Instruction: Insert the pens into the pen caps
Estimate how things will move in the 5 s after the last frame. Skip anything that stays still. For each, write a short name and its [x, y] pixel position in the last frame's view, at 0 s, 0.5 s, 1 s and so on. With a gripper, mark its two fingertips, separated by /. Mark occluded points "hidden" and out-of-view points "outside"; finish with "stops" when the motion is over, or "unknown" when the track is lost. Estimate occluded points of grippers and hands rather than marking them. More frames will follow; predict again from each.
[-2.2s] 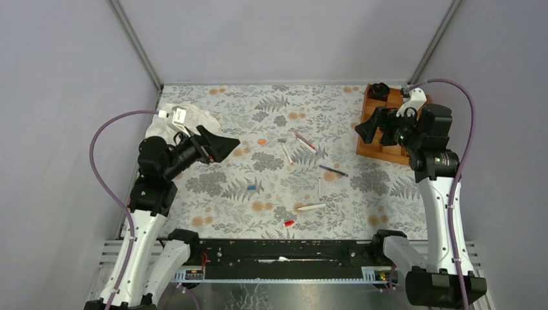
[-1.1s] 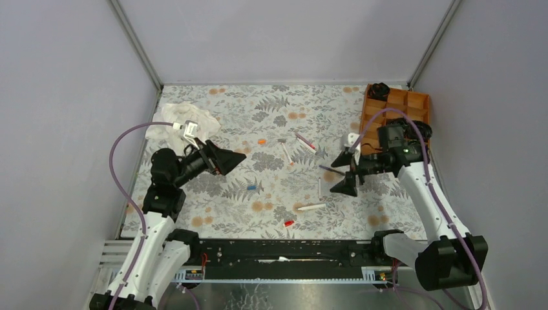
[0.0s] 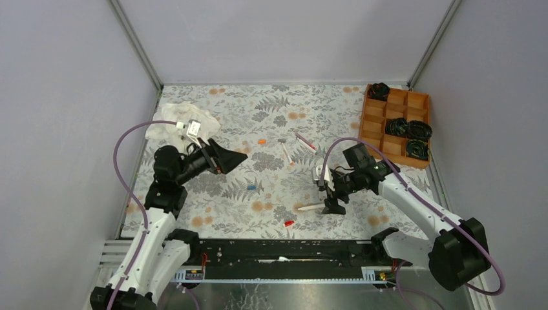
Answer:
robot's left gripper: [236, 153]/[247, 155] [241, 167]/[250, 171] [239, 170]/[250, 169] [235, 173]/[246, 168] [231, 173]/[241, 165] [230, 172]/[240, 165] [232, 174]/[240, 168] [234, 176]/[242, 169] stops
robot's right gripper: [322, 213]/[319, 192] [319, 218]/[315, 203] [310, 220]/[306, 206] [293, 230]/[288, 217] [293, 234]/[287, 222] [292, 231]/[288, 221] [288, 226]/[286, 221] [288, 226]/[286, 218] stops

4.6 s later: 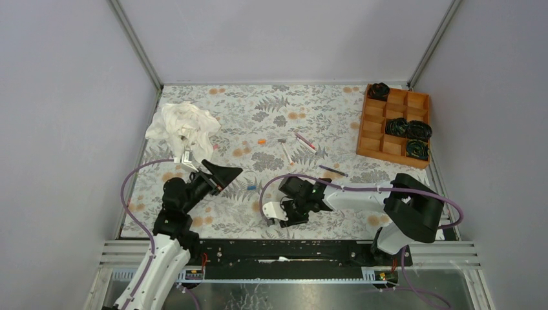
red pen cap: hidden hidden [293, 194] [289, 183] [285, 172] [281, 163] [276, 160] [269, 158] [254, 155] [244, 152] [241, 151]
robot's left gripper: [236, 176]/[243, 169] [237, 175]/[244, 169] [256, 178]/[259, 175] [274, 157]/[275, 159] [280, 153]/[281, 155] [284, 154]/[285, 155] [285, 155]/[285, 155] [265, 145]/[266, 145] [255, 140]/[256, 140] [249, 145]/[250, 145] [243, 143]/[244, 144]
robot's right gripper: [292, 225]/[289, 219] [290, 222]/[289, 220] [295, 197]/[295, 195] [286, 167]/[286, 166] [282, 165]/[282, 164] [283, 164]/[283, 164] [283, 164]/[283, 164] [300, 178]/[305, 160] [313, 170]/[321, 156] [328, 186]/[329, 168] [324, 190]/[313, 181]

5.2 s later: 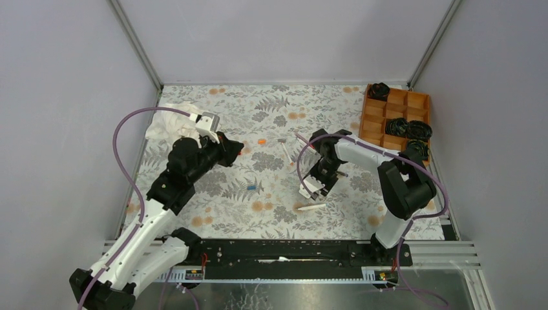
red pen cap: [239, 151] [238, 151] [237, 151] [249, 158] [262, 164] [272, 162] [277, 160] stops
thin white pen with red tip: [319, 188] hidden hidden [307, 186] [298, 185] [291, 180] [289, 179] stops
robot's left gripper: [242, 143]/[243, 144] [241, 143]/[242, 143] [240, 143]/[241, 143] [247, 147]/[249, 147] [263, 159]/[264, 159] [273, 153]/[274, 153] [277, 151]/[277, 151] stops
robot's right gripper: [323, 189]/[314, 183] [322, 188]/[317, 185] [322, 184]/[321, 183] [315, 187]/[315, 186] [301, 187]/[301, 187] [293, 184]/[293, 183] stops

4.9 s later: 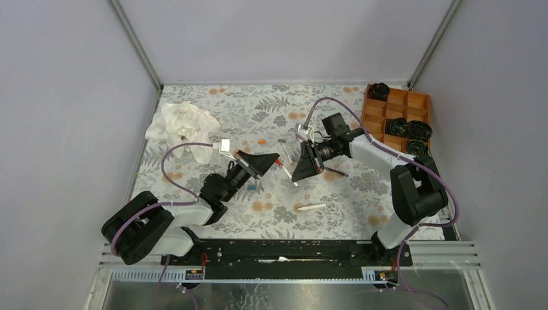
robot's left gripper: [278, 153]/[278, 153] [279, 153]/[279, 153] [282, 155]/[282, 155] [284, 158]/[285, 157] [282, 160]/[285, 159] [280, 162]/[284, 163] [289, 170]/[292, 171] [292, 170]/[293, 170] [294, 169]/[294, 169] [294, 168]/[294, 168] [297, 165]/[297, 165]

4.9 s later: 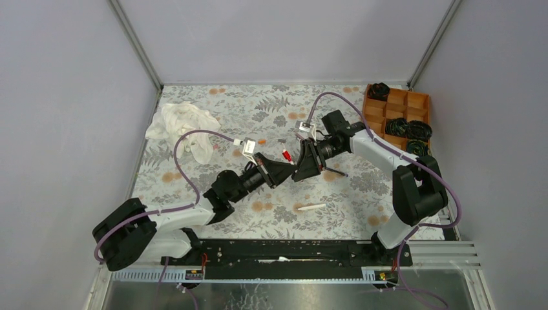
red pen cap: [287, 156] [286, 155] [286, 156] [286, 156] [287, 157] [289, 158] [290, 159] [292, 159] [295, 159] [299, 160] [301, 161]
thin white pen with red tip: [294, 167] [294, 166] [294, 167] [294, 167] [294, 168] [295, 168] [295, 169] [297, 170] [301, 170] [303, 170] [306, 172]
robot's left gripper: [297, 165]/[298, 166] [297, 165]/[297, 165] [283, 164]/[292, 169] [286, 157]/[294, 157] [288, 153]/[292, 152] [290, 151]/[290, 151] [292, 152]/[292, 152] [295, 154]/[295, 154] [298, 156]/[298, 156] [302, 157]/[302, 157] [304, 161]/[304, 161]
robot's right gripper: [293, 180]/[291, 178] [292, 179]/[292, 179] [292, 179]/[292, 179] [292, 179]/[292, 179] [292, 179]/[292, 179] [292, 179]/[292, 179] [292, 178]/[292, 178] [295, 178]/[295, 178] [298, 179]/[298, 179] [300, 180]/[300, 180] [302, 183]/[302, 183]

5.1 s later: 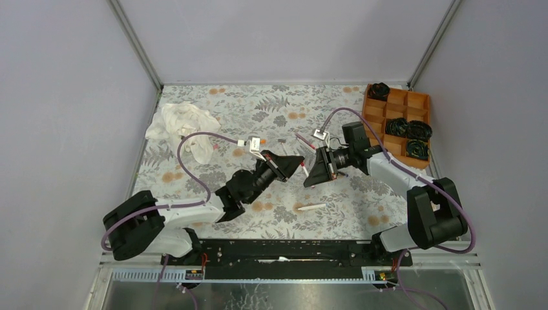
red pen cap: [301, 162] [303, 161] [304, 160] [305, 159] [309, 160] [310, 160] [306, 156] [309, 151] [313, 146] [321, 130] hidden
thin white pen with red tip: [307, 173] [308, 172] [309, 171] [311, 170] [315, 171] [315, 171] [310, 167] [312, 162] hidden hidden [331, 140]
robot's left gripper: [305, 161]/[305, 161] [307, 160]/[307, 160] [302, 164]/[302, 164] [310, 153]/[310, 153] [313, 157]/[313, 157] [318, 186]/[318, 186] [305, 203]/[311, 209] [294, 202]/[299, 217] [272, 165]/[286, 173] [251, 144]/[270, 153] [241, 147]/[261, 157]
robot's right gripper: [303, 182]/[303, 182] [304, 181]/[304, 181] [305, 181]/[305, 181] [308, 172]/[308, 172] [312, 172]/[312, 172] [314, 187]/[314, 187] [306, 171]/[306, 171] [306, 171]/[306, 171] [310, 158]/[310, 158] [327, 140]/[328, 140] [331, 145]/[336, 143]

